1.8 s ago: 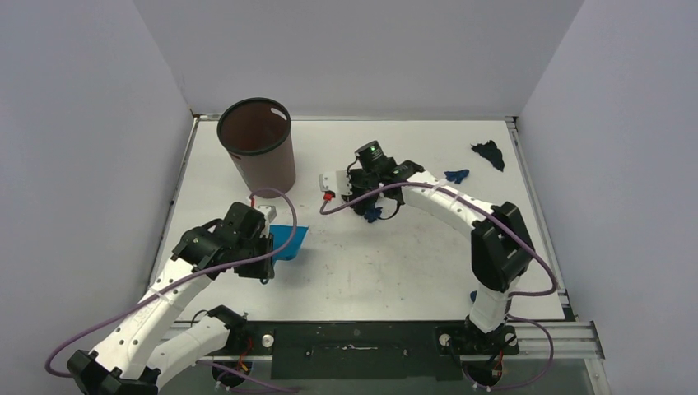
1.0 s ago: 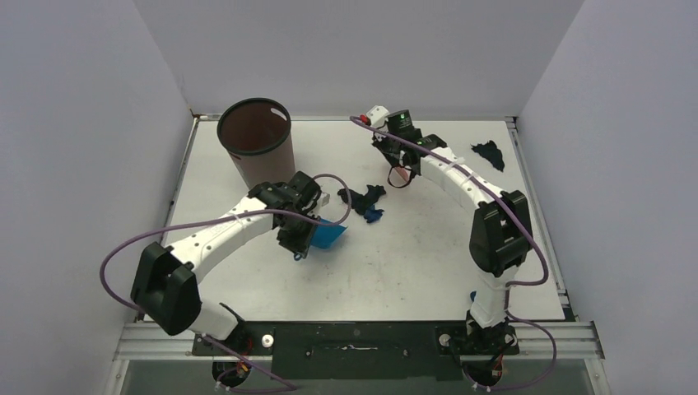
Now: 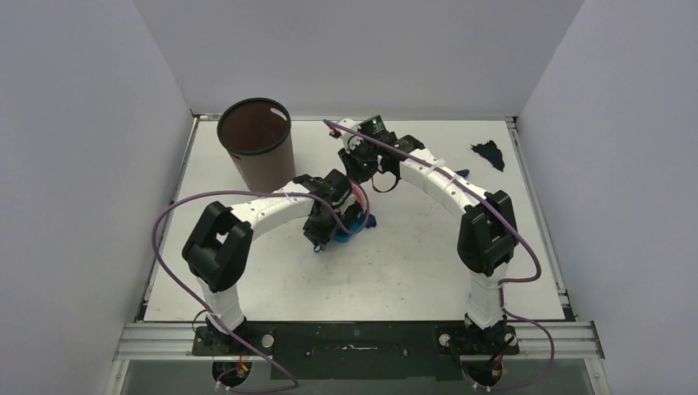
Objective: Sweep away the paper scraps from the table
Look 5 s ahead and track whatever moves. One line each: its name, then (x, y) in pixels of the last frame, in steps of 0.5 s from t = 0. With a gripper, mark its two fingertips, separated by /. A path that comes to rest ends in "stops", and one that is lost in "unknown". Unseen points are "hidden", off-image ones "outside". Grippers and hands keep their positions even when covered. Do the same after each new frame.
blue dustpan: (344, 228) (338, 225) (345, 227) (350, 254) (355, 263) (361, 257) (369, 246) (370, 233) (363, 225) (354, 216) (335, 198)
pink hand brush: (357, 190) (356, 192) (388, 175) (384, 196) (371, 214) (365, 220) (376, 207) (388, 196) (398, 199) (406, 202) (404, 214)
twisted black paper scrap: (352, 214) (346, 217) (351, 219) (357, 246) (363, 256) (368, 251) (374, 242) (375, 230) (370, 223) (363, 214) (342, 193)
robot's left gripper: (318, 245)/(323, 248) (314, 240)/(319, 243) (319, 249)/(324, 252) (326, 283)/(332, 286) (328, 285)/(334, 288) (332, 273)/(338, 277) (341, 267)/(346, 271) (345, 262)/(350, 265) (338, 261)/(343, 265) (336, 248)/(342, 251) (314, 233)/(321, 235)
robot's right gripper: (348, 179)/(350, 177) (356, 179)/(358, 176) (391, 165)/(395, 162) (391, 181)/(394, 178) (364, 204)/(366, 201) (371, 205)/(374, 203) (377, 191)/(380, 188) (397, 177)/(400, 174) (426, 172)/(430, 171) (416, 187)/(419, 186) (418, 202)/(421, 200)

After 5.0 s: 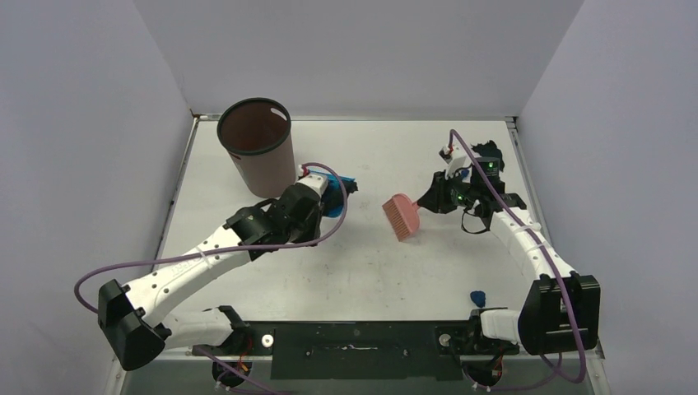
blue dustpan: (334, 196) (298, 154) (273, 112) (263, 107) (277, 112) (340, 180) (363, 242) (371, 250) stops
pink hand brush: (404, 215) (399, 218) (399, 220) (399, 220) (402, 218) (422, 194) (468, 134) hidden hidden (473, 161) (447, 163)
twisted black paper scrap: (340, 191) (304, 140) (268, 97) hidden hidden hidden hidden hidden hidden hidden hidden
triangular black paper scrap: (489, 154) (489, 154) (489, 154) (489, 154) (489, 154) (489, 154) hidden (489, 154) (489, 154) hidden (417, 185)
elongated blue paper scrap: (457, 176) (457, 176) (457, 176) (457, 176) (457, 176) hidden (457, 176) (457, 176) (457, 176) (441, 185) (411, 202)
robot's left gripper: (312, 232)/(319, 234) (288, 193)/(296, 194) (280, 150)/(284, 147) (277, 132)/(276, 127) (293, 136)/(292, 132) (330, 214)/(335, 214) (336, 265)/(341, 269) (341, 266)/(345, 270) (338, 264)/(347, 272) (339, 266)/(348, 275) (339, 269)/(348, 279)
robot's right gripper: (418, 202)/(421, 201) (415, 204)/(418, 203) (415, 206)/(418, 205) (416, 207)/(418, 206) (417, 207)/(419, 205) (434, 184)/(437, 183) (479, 127)/(483, 126) (494, 133)/(497, 131) (492, 128)/(495, 126) (457, 156)/(460, 154) (437, 159)/(440, 156)

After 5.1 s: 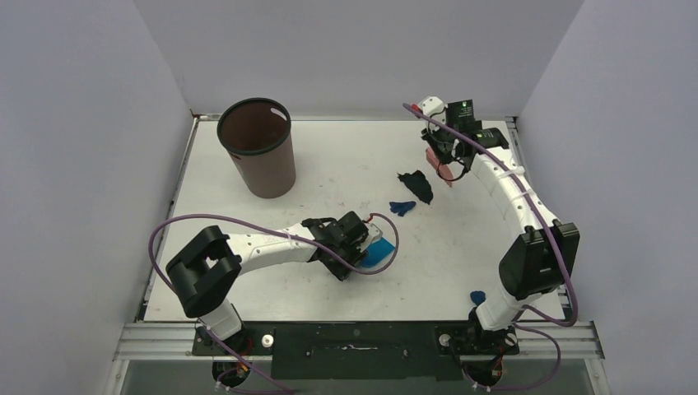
blue dustpan: (371, 253) (368, 255) (364, 258) (361, 261) (364, 260) (371, 256) (375, 246) (376, 242) (363, 197) (349, 148) (322, 113)
pink hand brush: (440, 164) (426, 167) (407, 183) (393, 197) (389, 205) (385, 211) (405, 203) (425, 206) (421, 212) (416, 219) (414, 220)
triangular black paper scrap: (417, 185) (411, 194) (402, 208) (395, 218) (390, 228) (383, 241) (386, 231) (387, 226) (374, 178) (359, 127) (320, 94)
elongated blue paper scrap: (402, 207) (398, 213) (390, 221) (384, 229) (382, 238) (379, 252) (381, 243) (381, 239) (366, 194) (350, 146) (341, 120)
robot's left gripper: (339, 269)/(346, 277) (336, 271)/(340, 276) (341, 260)/(345, 265) (327, 277)/(331, 282) (330, 280)/(334, 284) (334, 278)/(338, 282) (340, 268)/(345, 272) (341, 266)/(345, 270) (340, 250)/(345, 254) (336, 190)/(341, 192) (316, 159)/(321, 159)
robot's right gripper: (437, 154)/(441, 152) (415, 162)/(418, 159) (387, 188)/(389, 185) (392, 182)/(395, 179) (376, 204)/(378, 201) (385, 198)/(387, 195) (407, 178)/(410, 176) (443, 188)/(446, 187) (434, 206)/(436, 206) stops

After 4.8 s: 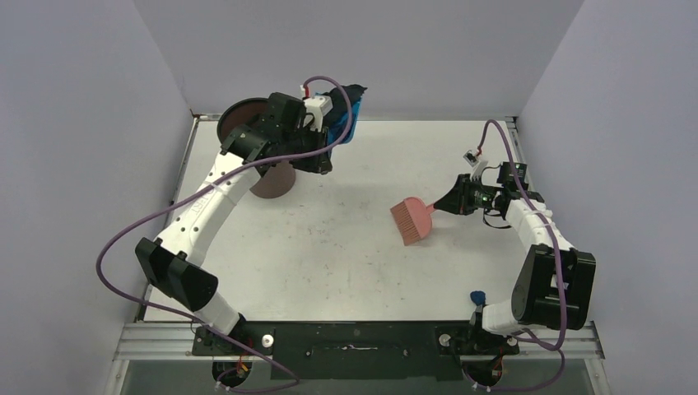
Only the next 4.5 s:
blue dustpan: (342, 122) (279, 95) (280, 87) (338, 137) (343, 199) (343, 229) (341, 235) stops
pink hand brush: (414, 219) (413, 220) (413, 220) (413, 220) (403, 228) (388, 252) stops
triangular black paper scrap: (347, 99) (265, 84) hidden hidden hidden hidden hidden hidden hidden hidden
robot's left gripper: (325, 166)/(331, 167) (300, 129)/(302, 125) (305, 119)/(305, 115) (340, 177)/(344, 177) (320, 238)/(325, 240) (317, 258)/(323, 261) (315, 258)/(324, 262) (296, 224)/(326, 237) (278, 209)/(312, 216) (274, 206)/(308, 211)
robot's right gripper: (435, 205)/(437, 204) (432, 205)/(434, 205) (432, 206)/(434, 205) (432, 206)/(434, 206) (426, 210)/(428, 209) (406, 230)/(407, 230) (408, 233)/(423, 231) (436, 198)/(462, 192) (448, 184)/(477, 182) (447, 184)/(475, 182)

